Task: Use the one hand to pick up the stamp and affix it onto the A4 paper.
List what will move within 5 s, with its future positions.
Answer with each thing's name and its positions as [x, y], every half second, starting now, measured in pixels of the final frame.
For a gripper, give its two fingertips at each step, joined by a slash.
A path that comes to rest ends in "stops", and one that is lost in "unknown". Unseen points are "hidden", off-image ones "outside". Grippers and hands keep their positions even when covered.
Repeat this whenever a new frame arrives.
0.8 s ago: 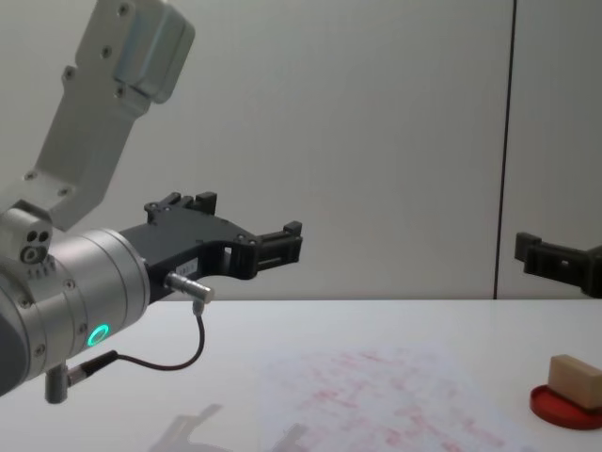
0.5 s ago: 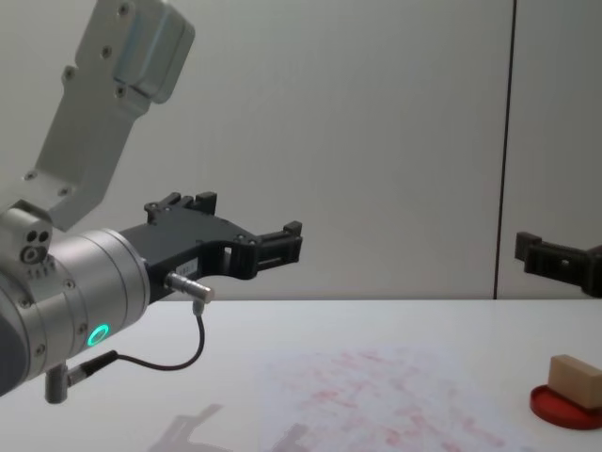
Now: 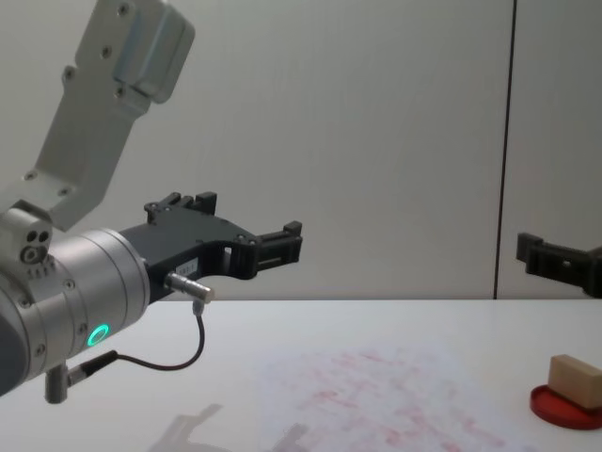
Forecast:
wooden stamp: [577, 383] [577, 383] [577, 383] [577, 383] [577, 383] [571, 382] [559, 364] [504, 354] [449, 365] [425, 399] [420, 429]
right gripper: [526, 247]/[600, 239] [547, 284]/[600, 276] [556, 321]/[600, 310] [551, 354]/[600, 343] [546, 377]/[600, 366] [552, 380]/[587, 374] [544, 361]/[573, 357] [490, 351]/[519, 346] [434, 363]/[464, 358] [409, 397]/[439, 391] [403, 429]/[434, 420]

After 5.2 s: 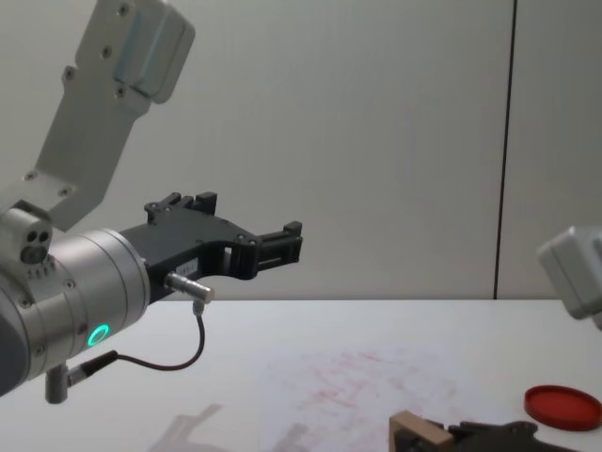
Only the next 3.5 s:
wooden stamp: [420, 441] [431, 402] [441, 364] [451, 326] [515, 306] [565, 313] [579, 333] [573, 354]
right gripper: [403, 443]/[434, 432] [414, 402]/[445, 394] [425, 362]/[456, 356] [435, 322]/[467, 318] [500, 302]/[530, 298] [550, 310]/[580, 305] [564, 331]/[594, 326] [559, 352]/[588, 347]

